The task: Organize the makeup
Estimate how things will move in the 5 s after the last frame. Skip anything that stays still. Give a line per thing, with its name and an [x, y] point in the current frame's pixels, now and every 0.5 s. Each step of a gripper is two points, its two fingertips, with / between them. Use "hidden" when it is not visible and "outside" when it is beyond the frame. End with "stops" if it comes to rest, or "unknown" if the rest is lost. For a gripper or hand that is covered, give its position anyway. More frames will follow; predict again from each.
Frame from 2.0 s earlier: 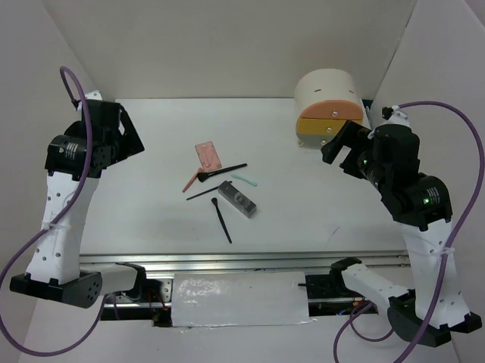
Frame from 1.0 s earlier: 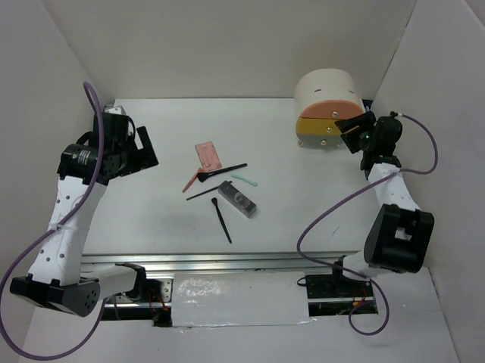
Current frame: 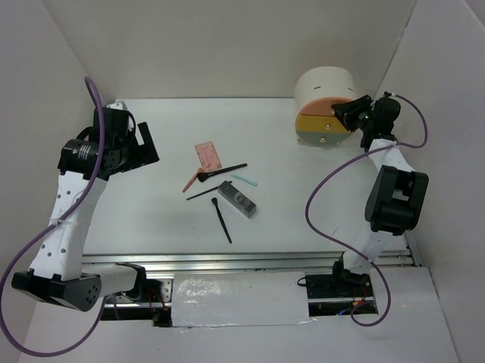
peach drawer: [329, 106] [329, 106] [331, 111] [335, 117] stops
grey cosmetic box: [237, 199] [237, 199] [237, 199] [237, 199] [237, 199] [237, 199] [237, 199] [237, 199] [237, 199] [237, 196] [251, 151]
robot's left gripper: [125, 165]/[154, 156] [124, 165]/[154, 156] [124, 164]/[153, 156] [127, 165]/[156, 157] [128, 167]/[157, 159] [130, 174]/[158, 165] [129, 177]/[157, 166] [125, 177]/[154, 167] [127, 181]/[155, 172] stops
robot's right gripper: [334, 106]/[336, 113] [334, 107]/[335, 111] [337, 116]/[339, 119] [340, 125]/[342, 129] [337, 125]/[344, 137] [282, 128]/[299, 135] [230, 180]/[253, 170] [232, 200]/[249, 188] [237, 203]/[246, 196] [237, 202]/[244, 196] [251, 146]/[260, 146]

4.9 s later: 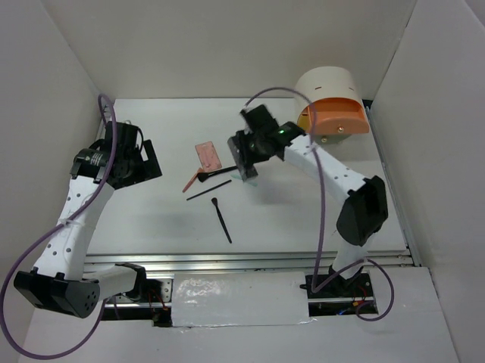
peach drawer: [336, 118] [336, 118] [336, 118] [336, 118] [336, 118] [336, 118] [333, 116] [331, 113] [331, 108] [331, 105] [332, 104]
grey cosmetic box: [242, 158] [327, 84] [341, 95] [340, 111] [336, 119] [336, 119] [335, 115] [334, 111] hidden hidden hidden
robot's right gripper: [242, 162]/[251, 160] [328, 80]/[332, 90] [344, 89]/[344, 100] [341, 105]/[341, 115] [344, 80]/[343, 102] [353, 126]/[353, 126] [339, 135]/[339, 135] [333, 123]/[333, 123] [331, 115]/[331, 115] [327, 110]/[328, 114] [330, 120]/[331, 130]

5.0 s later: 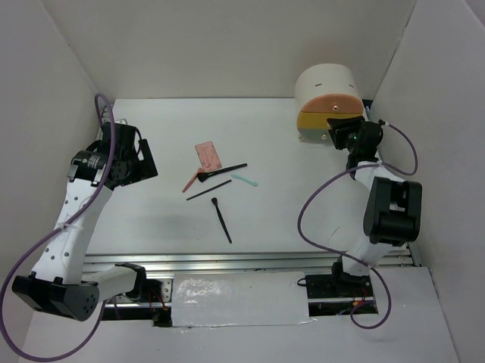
yellow drawer: [330, 120] [330, 120] [330, 120] [330, 120] [330, 120] [330, 121] [332, 126] [333, 131] stops
robot's left gripper: [121, 181]/[150, 172] [121, 180]/[150, 172] [123, 176]/[152, 168] [125, 176]/[154, 168] [127, 176]/[155, 168] [128, 175]/[157, 167] [130, 174]/[158, 166] [130, 177]/[159, 169] [130, 179]/[158, 171] stops
robot's right gripper: [329, 120]/[331, 130] [326, 115]/[328, 125] [329, 120]/[330, 129] [331, 120]/[332, 127] [330, 120]/[330, 124] [331, 122]/[331, 125] [333, 131]/[334, 135] [336, 139]/[337, 143] [337, 145]/[337, 149] [337, 148]/[337, 151] [336, 142]/[337, 155]

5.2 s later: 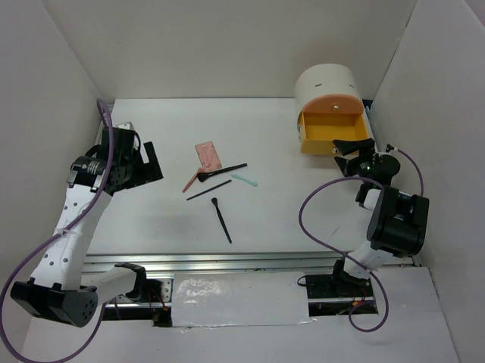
slim black makeup brush: [221, 219] [221, 219] [221, 219] [221, 219] [245, 193] [327, 103] [335, 129] [332, 141] stops
robot's left gripper: [131, 183]/[159, 175] [135, 184]/[163, 175] [129, 192]/[156, 181] [129, 196]/[156, 185] [132, 194]/[158, 184] [135, 192]/[161, 181] [132, 189]/[158, 178] [130, 189]/[157, 179] [137, 190]/[163, 180] [144, 194]/[170, 185] [145, 201]/[170, 192]
robot's right gripper: [336, 141]/[337, 156] [267, 128]/[284, 136] [206, 215]/[224, 206] [218, 221]/[227, 216] [221, 221]/[221, 221] [321, 103]/[322, 104] [335, 129]/[335, 130] [337, 112]/[340, 135] [240, 109]/[259, 113] [228, 164]/[249, 158] [231, 159]/[249, 171]

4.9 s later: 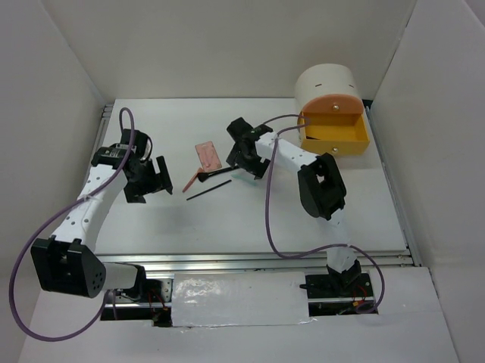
large black powder brush: [221, 172] [221, 172] [221, 172] [221, 172] [221, 172] [222, 172] [221, 154] [300, 122] [331, 126] [330, 131] [330, 131]
robot's left gripper: [145, 201]/[170, 192] [144, 207]/[170, 198] [142, 210]/[168, 203] [142, 210]/[168, 202] [141, 209]/[167, 202] [141, 207]/[167, 199] [141, 206]/[167, 198] [146, 198]/[171, 190] [149, 191]/[174, 184] [149, 197]/[174, 189] [150, 197]/[174, 189]
robot's right gripper: [235, 167]/[255, 177] [221, 153]/[231, 166] [220, 161]/[227, 172] [223, 166]/[229, 175] [227, 168]/[231, 175] [228, 171]/[229, 173] [224, 149]/[225, 152] [309, 103]/[309, 106] [340, 122]/[340, 124] [337, 127]/[338, 130] [340, 106]/[342, 128]

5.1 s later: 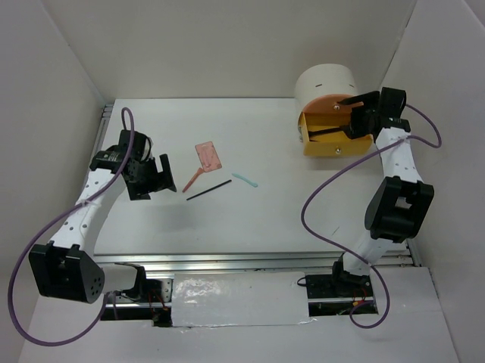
small pink makeup brush: [193, 179] [193, 179] [193, 179] [191, 179] [201, 166] [240, 136] [259, 143] [260, 137] [261, 135] [264, 133] hidden
robot's left gripper: [150, 197]/[175, 189] [171, 187]/[195, 184] [183, 179]/[199, 178] [189, 180]/[192, 180] [192, 167]/[194, 166] [249, 141]/[249, 140] [260, 145]/[261, 144] [261, 136]/[262, 136] [257, 139]/[264, 134] [235, 99]/[251, 89] [191, 151]/[216, 146]
robot's right gripper: [338, 103]/[341, 125] [281, 105]/[292, 121] [264, 160]/[276, 171] [266, 159]/[277, 168] [266, 154]/[277, 163] [253, 147]/[258, 150] [248, 143]/[251, 144] [249, 150]/[251, 150] [250, 149]/[251, 149] [265, 137]/[266, 138] [331, 125]/[332, 127]

